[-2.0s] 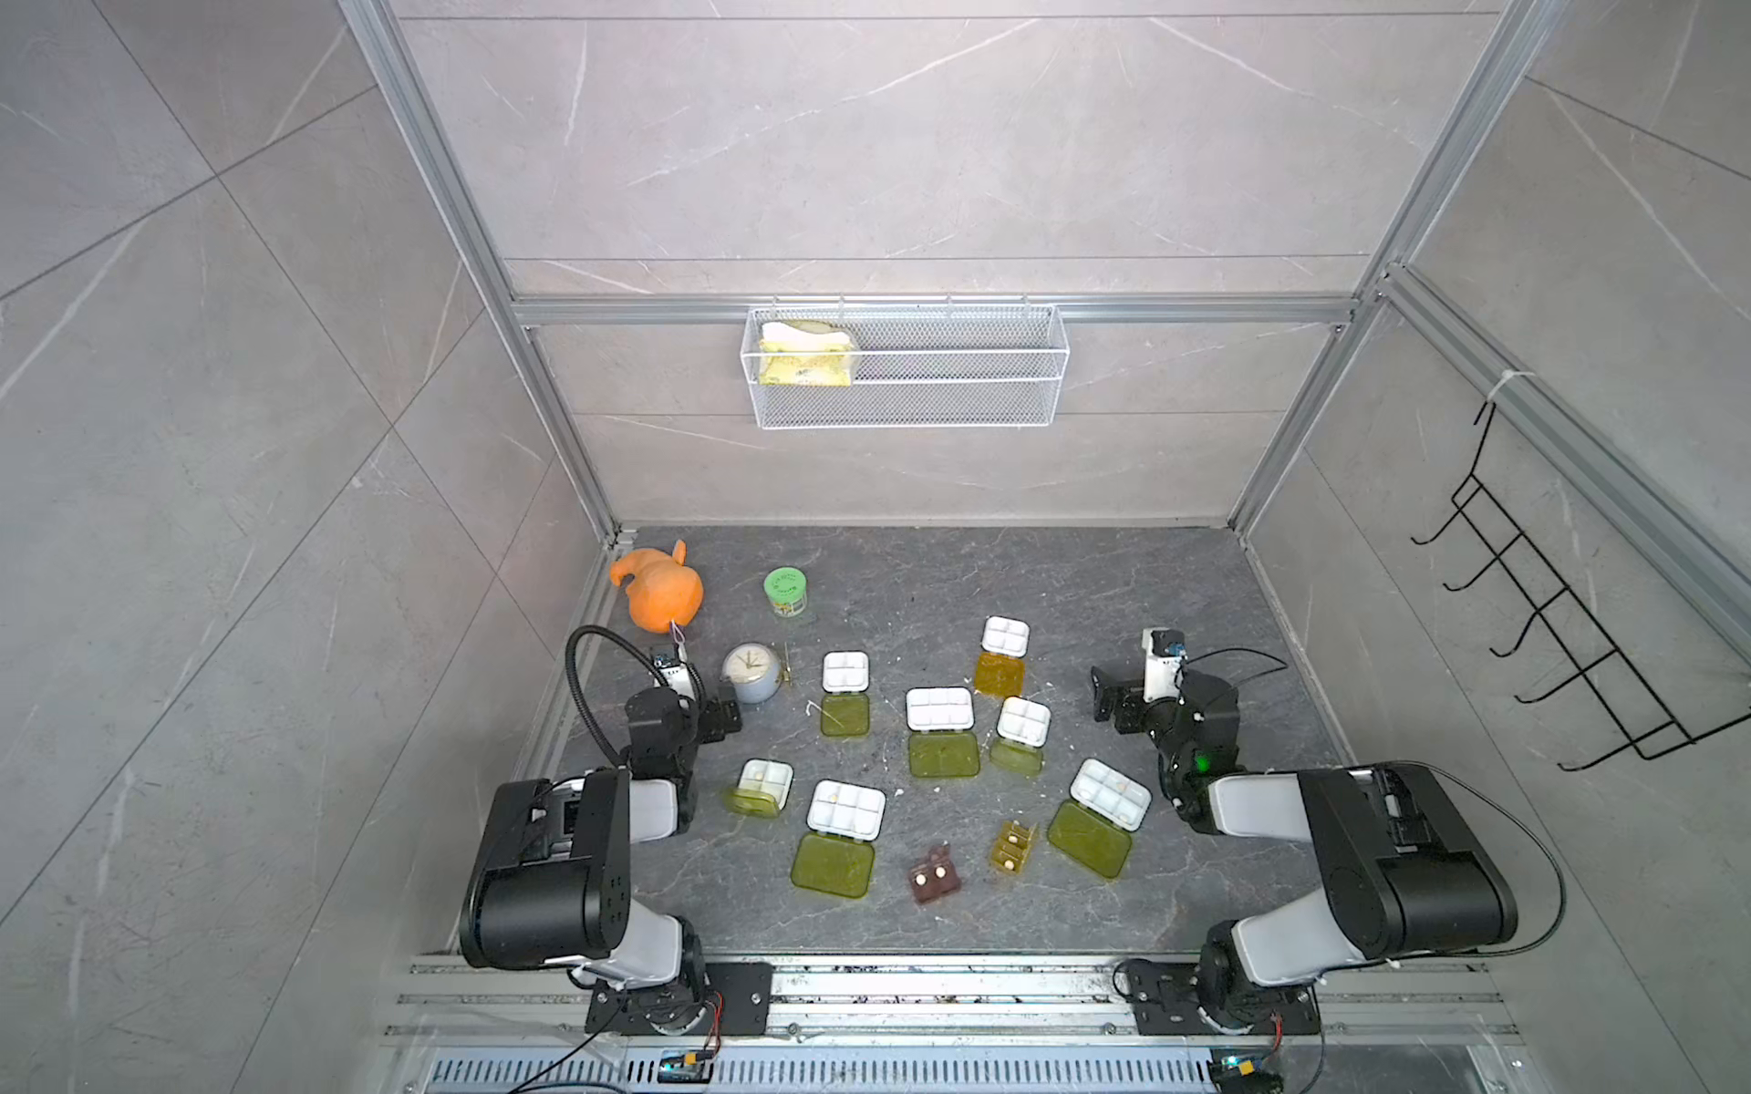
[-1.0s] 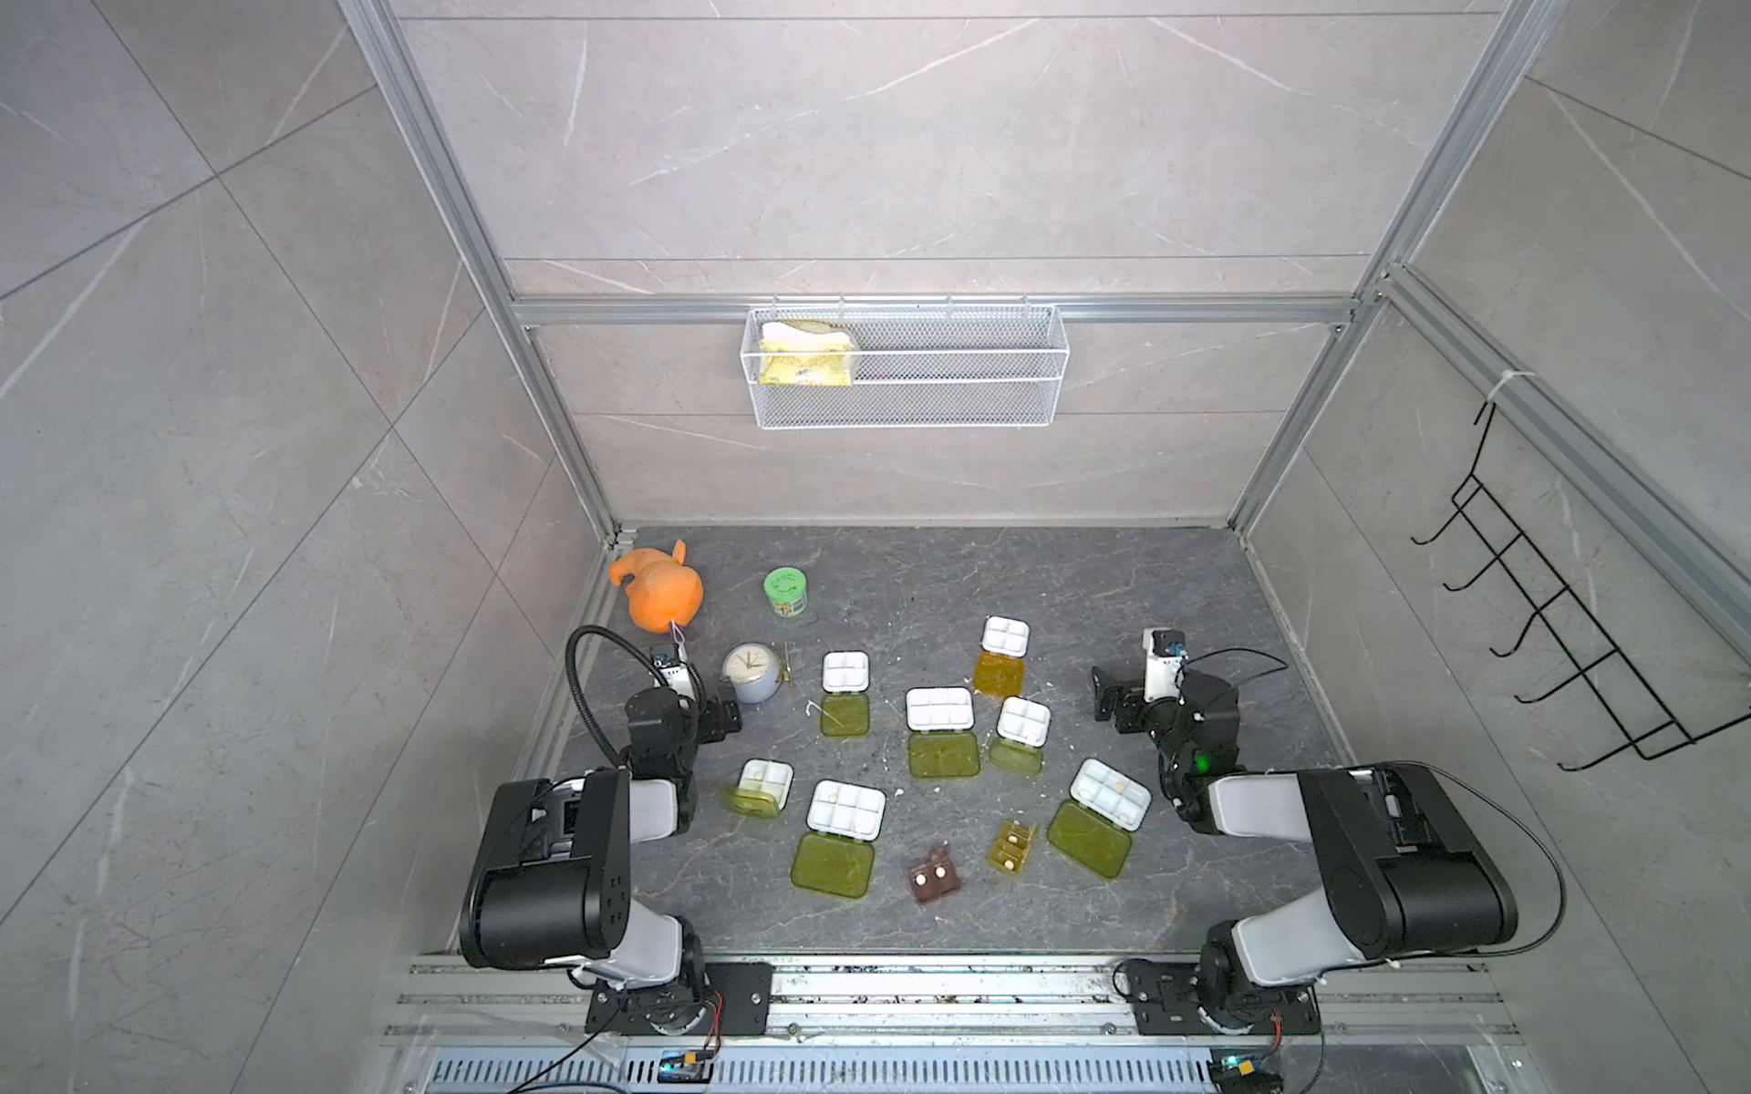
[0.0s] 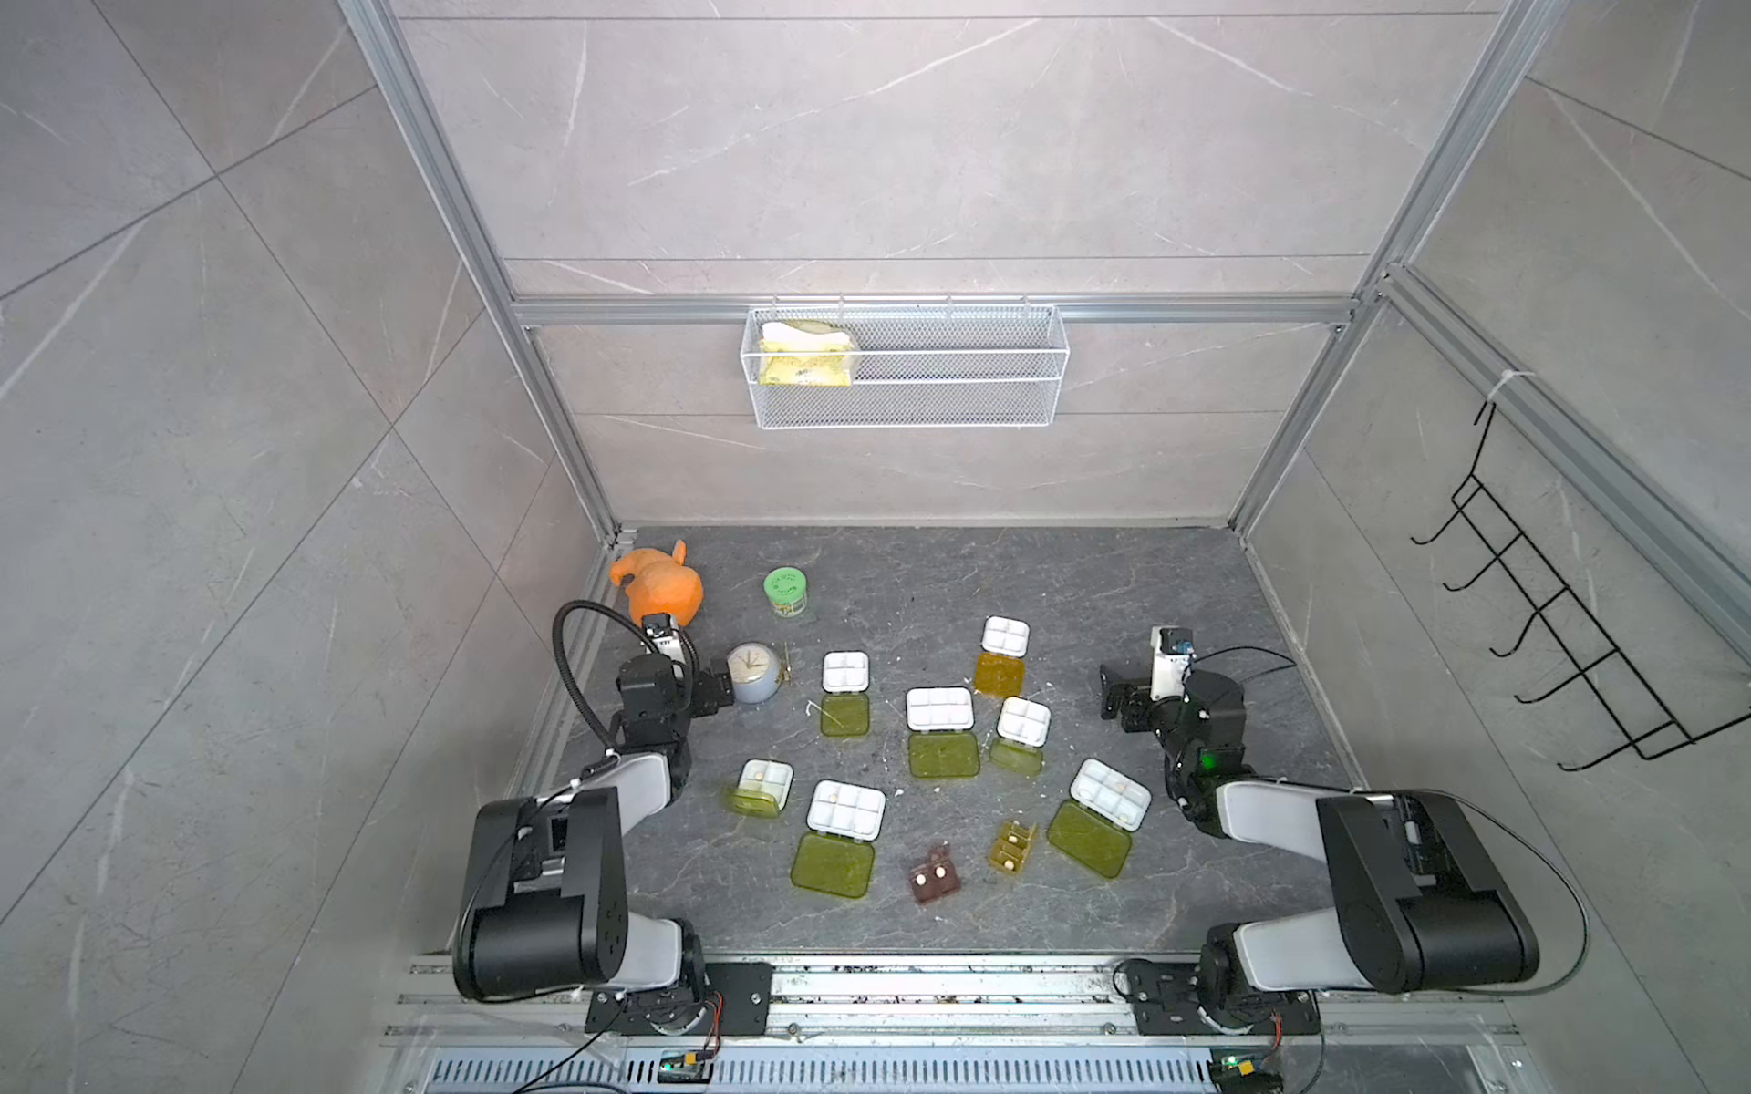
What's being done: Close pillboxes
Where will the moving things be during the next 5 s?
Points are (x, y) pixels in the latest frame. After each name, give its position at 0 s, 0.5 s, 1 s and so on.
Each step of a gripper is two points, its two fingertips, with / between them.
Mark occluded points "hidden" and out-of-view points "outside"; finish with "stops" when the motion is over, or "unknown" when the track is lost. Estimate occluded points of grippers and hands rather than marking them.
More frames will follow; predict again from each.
robot's left gripper: (654, 670)/(718, 659) (621, 656)/(687, 626) (648, 679)/(707, 637) (700, 665)/(751, 625) (758, 692)/(811, 658) (799, 715)/(852, 685) (843, 728)/(897, 703) (861, 739)/(911, 718) (895, 754)/(940, 741) (941, 759)/(977, 754) (973, 774)/(992, 774)
robot's right gripper: (1102, 668)/(1167, 665) (1113, 532)/(1178, 546) (1102, 574)/(1163, 593) (1094, 596)/(1150, 616) (1043, 639)/(1096, 653) (999, 701)/(1050, 713) (992, 734)/(1044, 744) (980, 804)/(1027, 803) (1022, 819)/(1072, 820) (1038, 828)/(1084, 831) (1027, 832)/(1054, 836)

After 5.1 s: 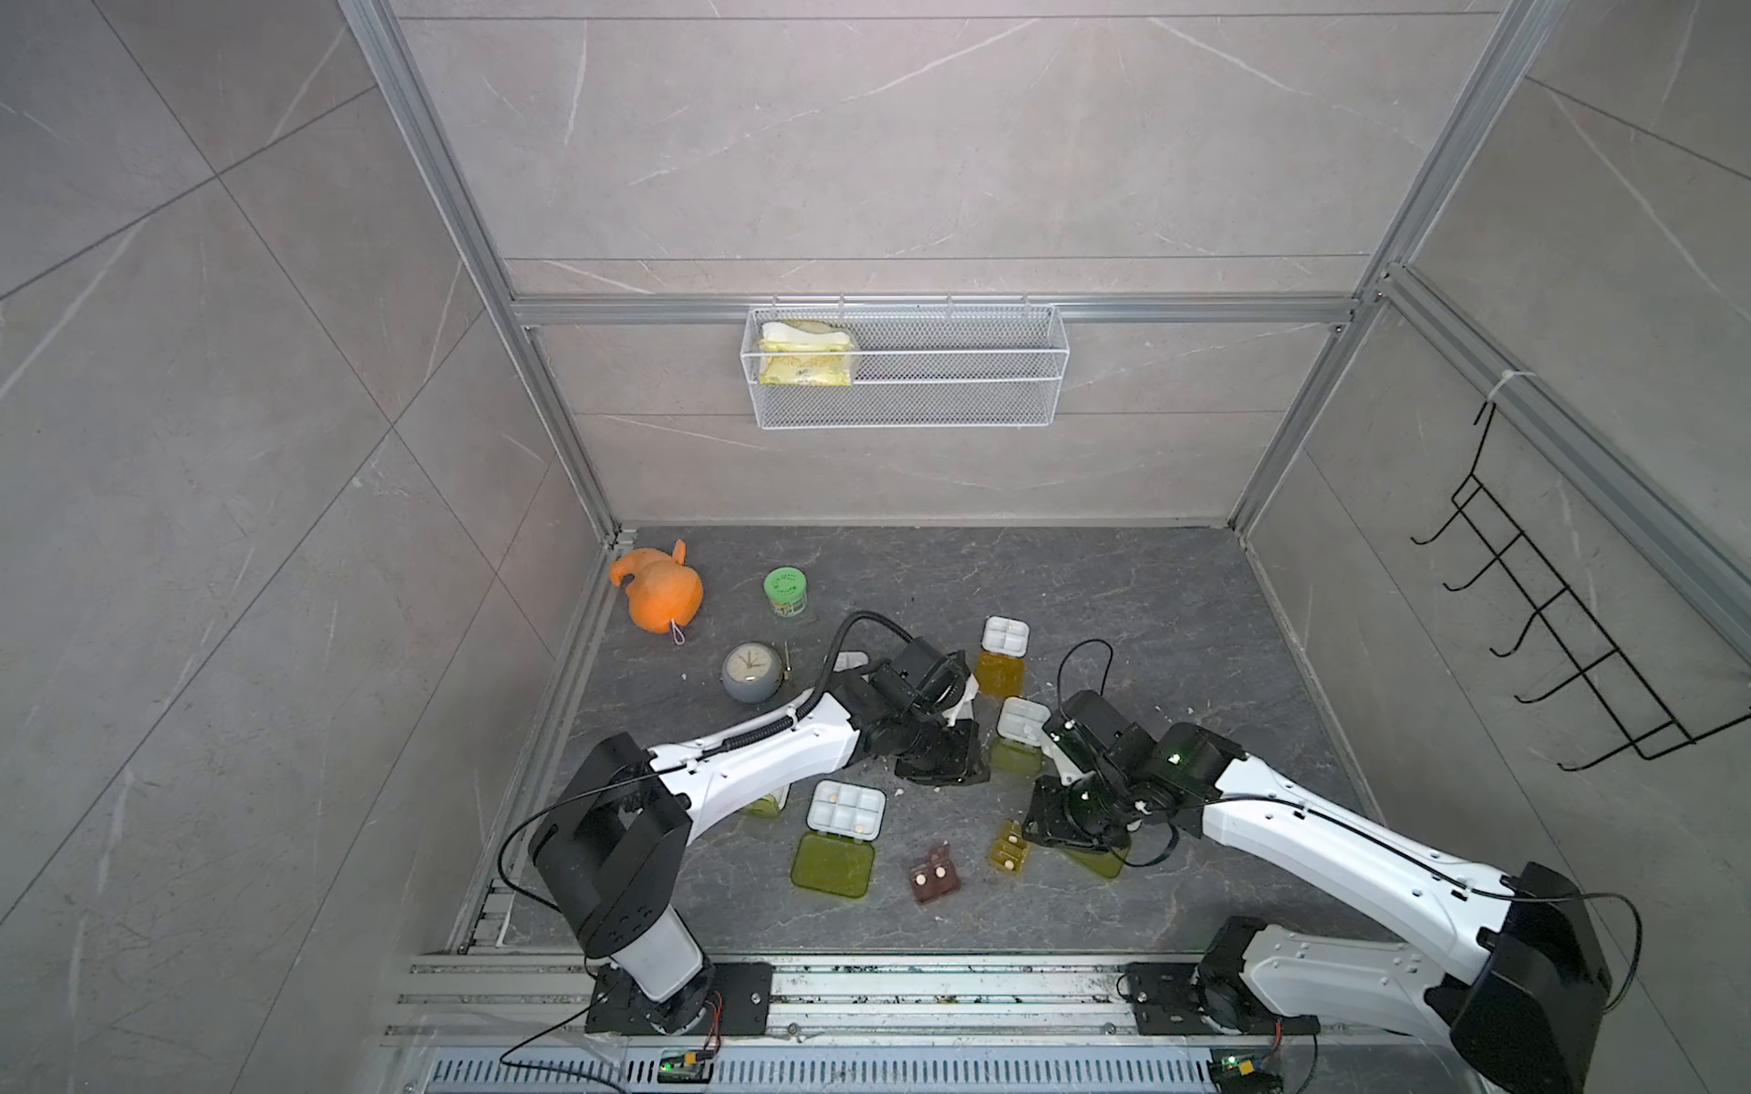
robot's left gripper: (976, 777)/(989, 776) (980, 792)/(986, 792) (981, 799)/(986, 800) (978, 805)/(981, 805) stops
robot's right gripper: (1023, 833)/(1048, 837) (1021, 841)/(1045, 846) (1014, 839)/(1038, 844) (1007, 837)/(1031, 842) (1002, 832)/(1026, 836) stops

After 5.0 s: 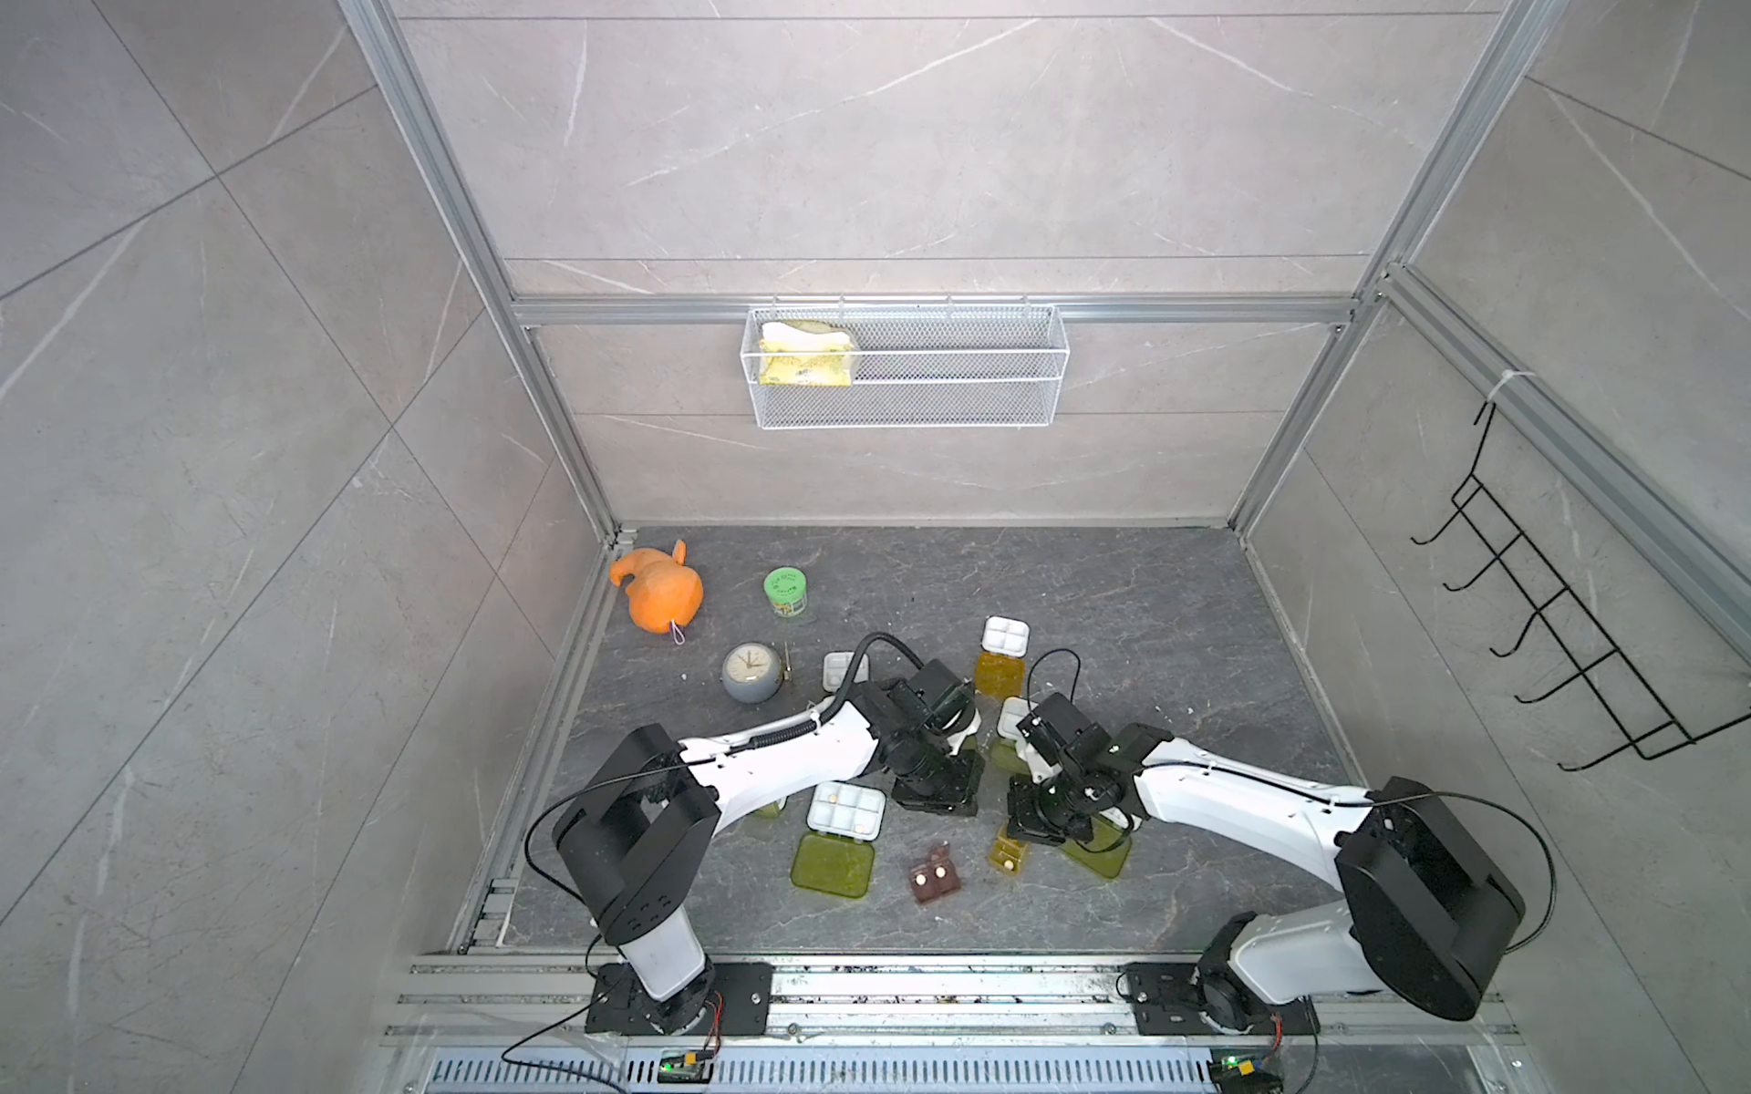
robot's left gripper: (974, 812)/(975, 812) (974, 813)/(974, 813) (971, 811)/(972, 811) (969, 800)/(970, 800) (956, 778)/(958, 778) (929, 742)/(942, 741) (911, 734)/(944, 738) (934, 744)/(984, 741) (981, 743)/(1028, 735) (991, 753)/(1033, 745) (985, 796)/(1003, 792)
robot's right gripper: (1009, 834)/(1013, 834) (1006, 832)/(1009, 832) (1007, 824)/(1011, 825) (998, 800)/(1001, 800) (984, 746)/(986, 746) (983, 706)/(985, 706) (1035, 725)/(1037, 726) (1071, 768)/(1073, 768) (1100, 802)/(1103, 803) (1106, 841)/(1109, 841) (1093, 886)/(1095, 887)

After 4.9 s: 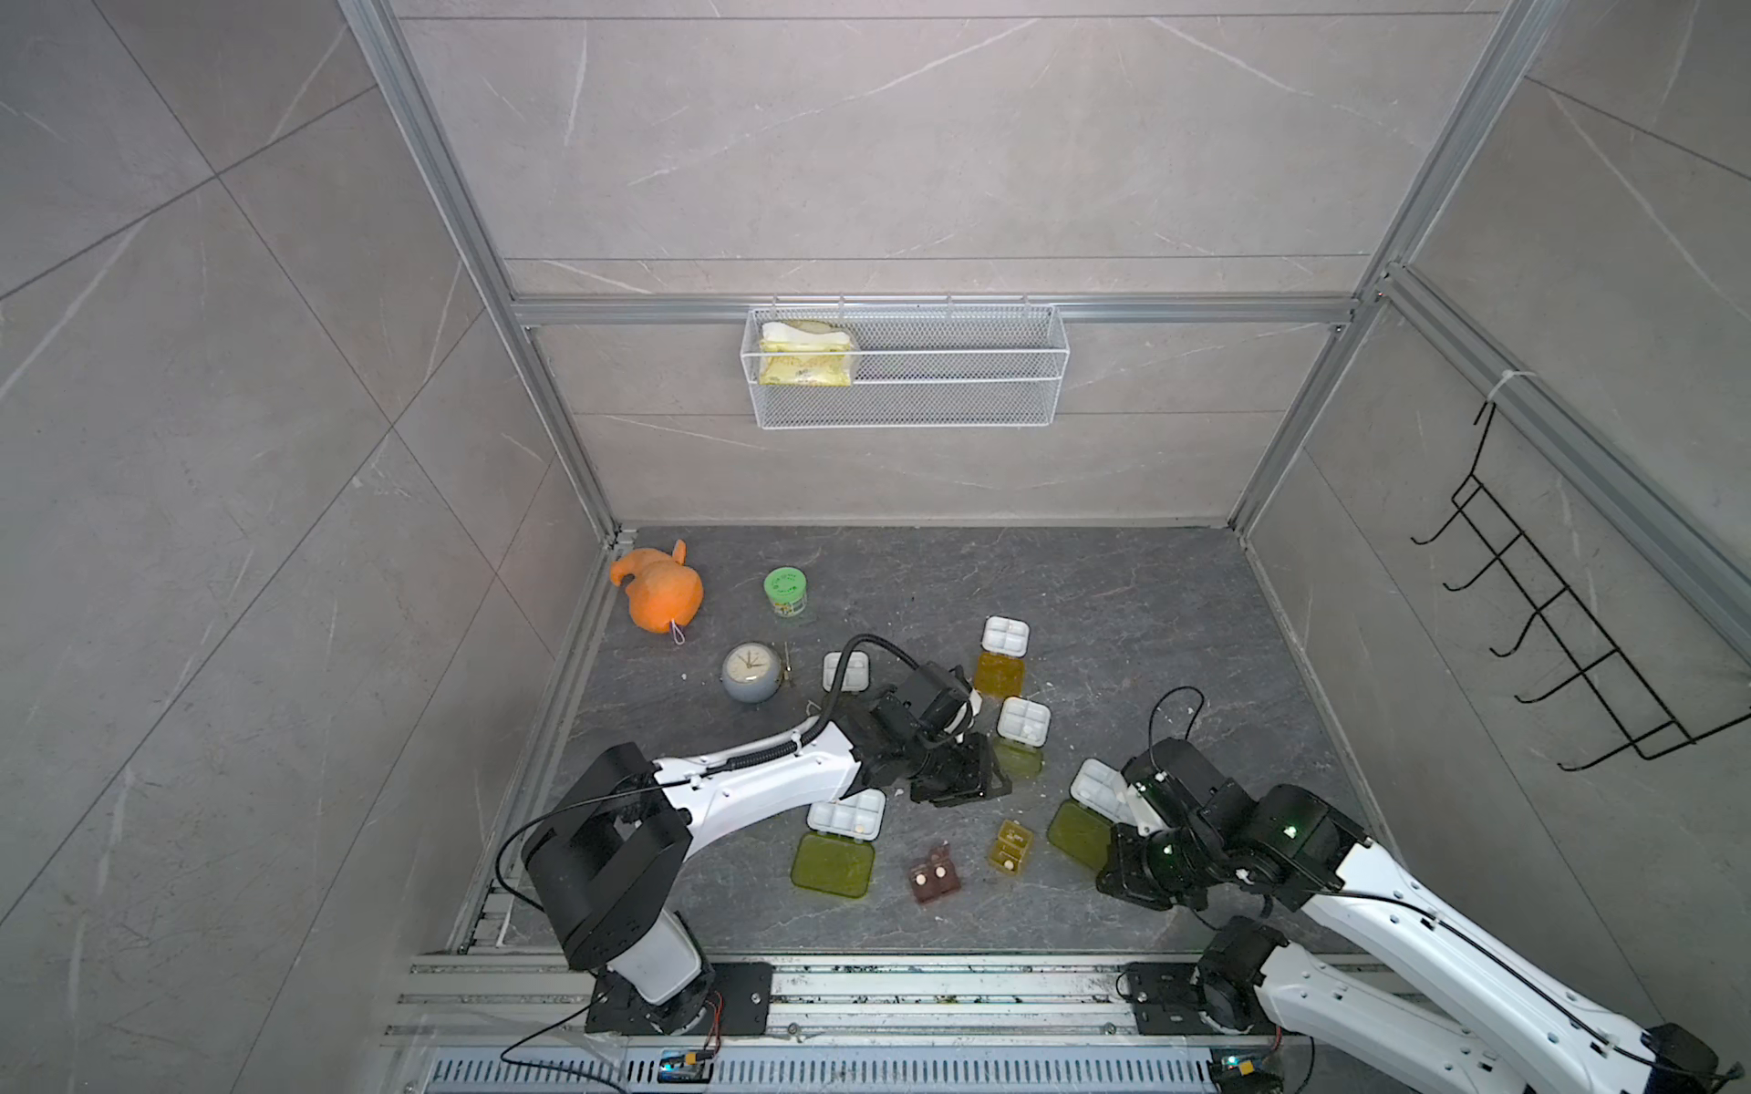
robot's left gripper: (988, 791)/(1010, 787) (984, 810)/(988, 809) (990, 824)/(991, 824) (990, 830)/(991, 830) (986, 838)/(987, 837) stops
robot's right gripper: (1099, 885)/(1101, 885) (1059, 874)/(1061, 874) (1040, 870)/(1042, 871) (1033, 872)/(1035, 872) (1030, 873)/(1032, 874) (1026, 871)/(1028, 871) (1022, 871)/(1024, 872) (1015, 865)/(1017, 865) stops

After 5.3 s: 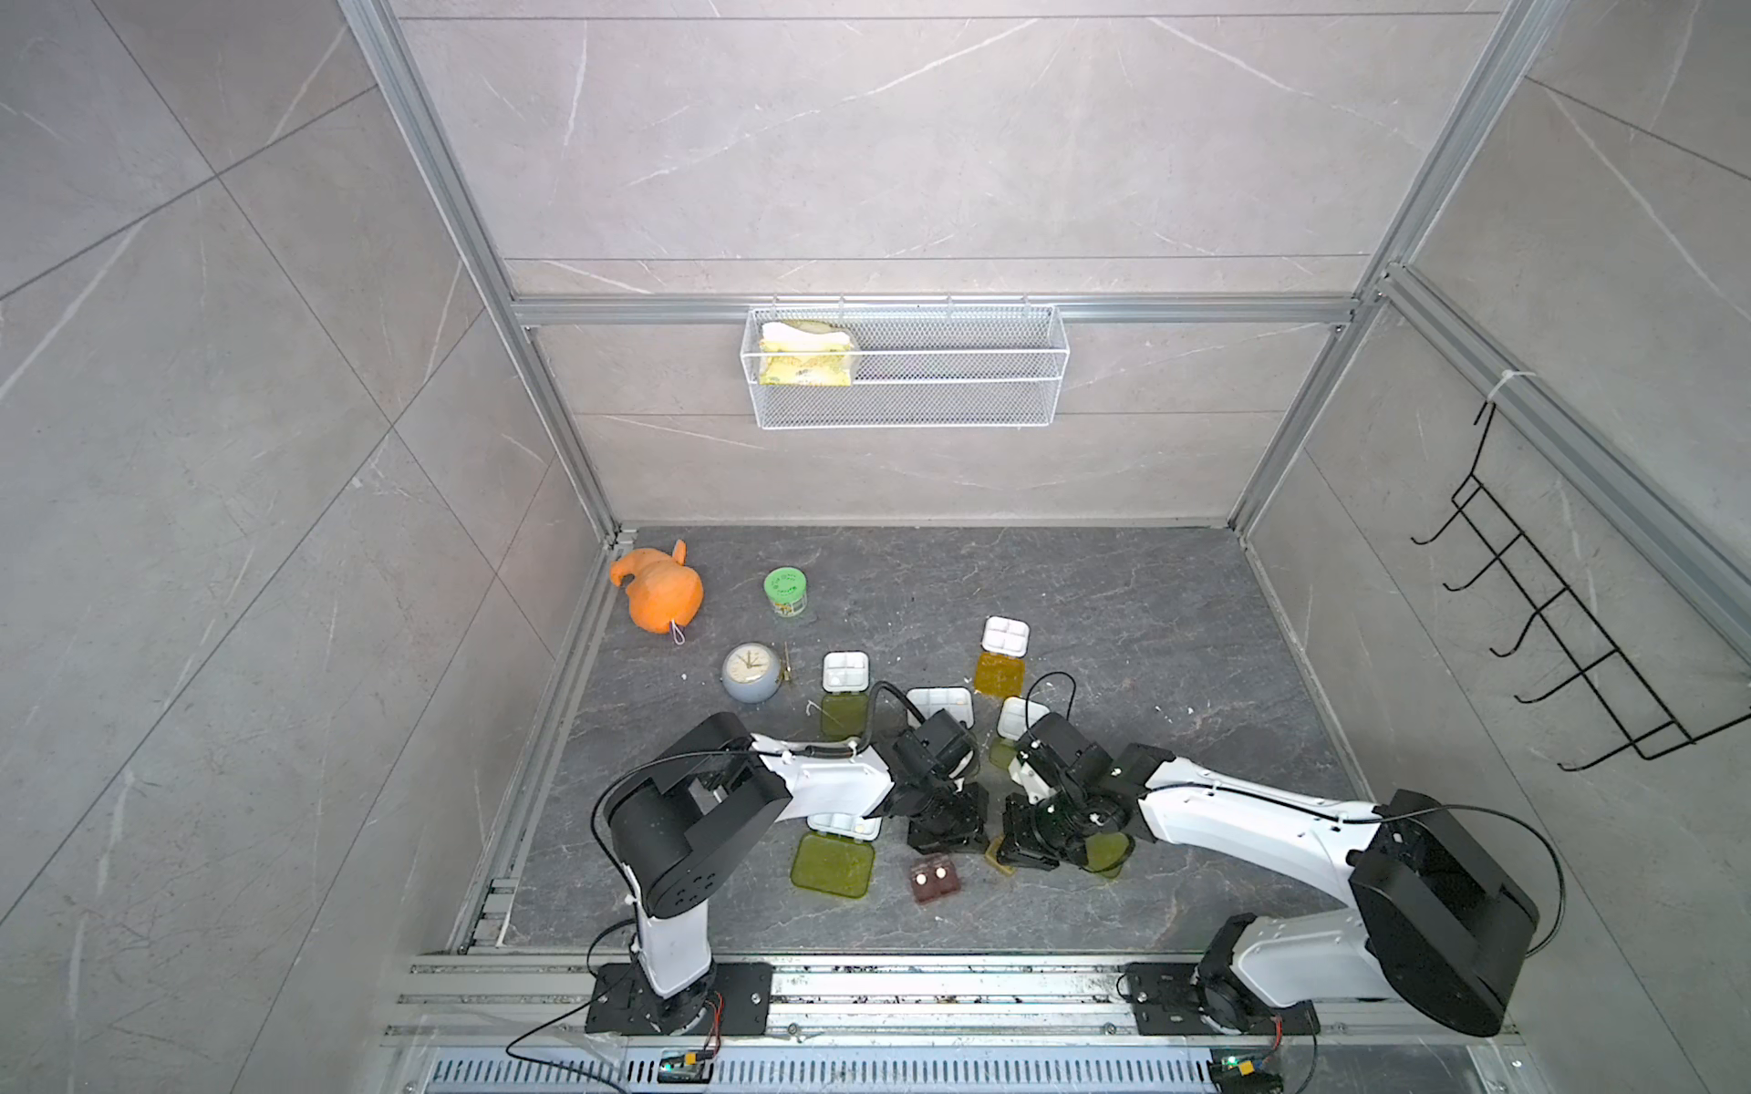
robot's left gripper: (987, 849)/(988, 849) (987, 848)/(988, 848) (985, 840)/(987, 840) (978, 802)/(979, 802) (1007, 759)/(1025, 757) (1021, 788)/(1048, 784) (1035, 786)/(1063, 782) (1034, 797)/(1062, 793) (1033, 804)/(1062, 799) (1055, 854)/(1091, 853) (1058, 859)/(1096, 857)
robot's right gripper: (1000, 859)/(1002, 860) (998, 857)/(1000, 858) (1003, 856)/(1005, 856) (1010, 830)/(1011, 831) (1043, 831)/(1045, 831) (1063, 848)/(1086, 857) (1070, 812)/(1110, 835) (1108, 783)/(1145, 815) (1105, 740)/(1139, 768) (1104, 725)/(1136, 752) (1100, 738)/(1132, 765)

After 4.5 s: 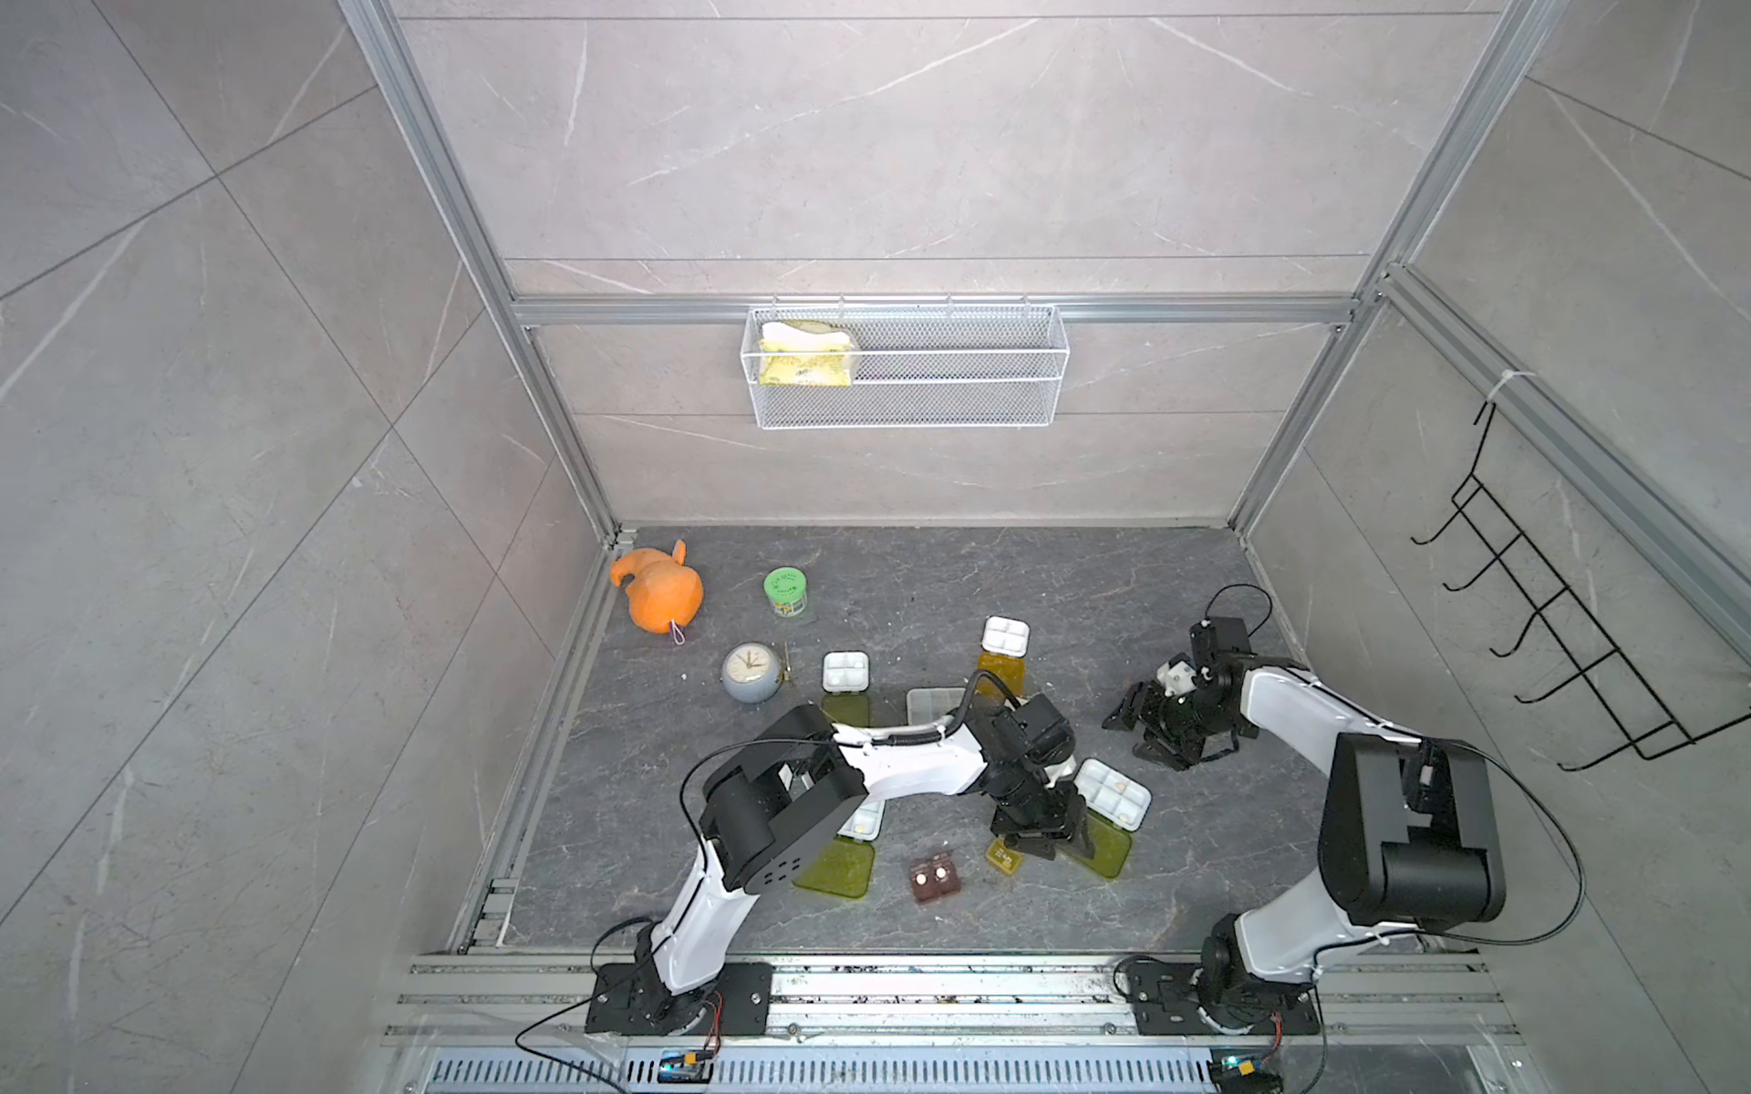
robot's left gripper: (1055, 854)/(1091, 853) (1058, 859)/(1096, 857) (1061, 861)/(1099, 857) (1054, 853)/(1099, 848) (1048, 846)/(1095, 839) (1048, 838)/(1097, 832) (1054, 830)/(1104, 824) (1080, 805)/(1132, 798) (1091, 803)/(1143, 796) stops
robot's right gripper: (1104, 725)/(1136, 752) (1100, 738)/(1132, 765) (1100, 750)/(1131, 778) (1107, 768)/(1140, 797) stops

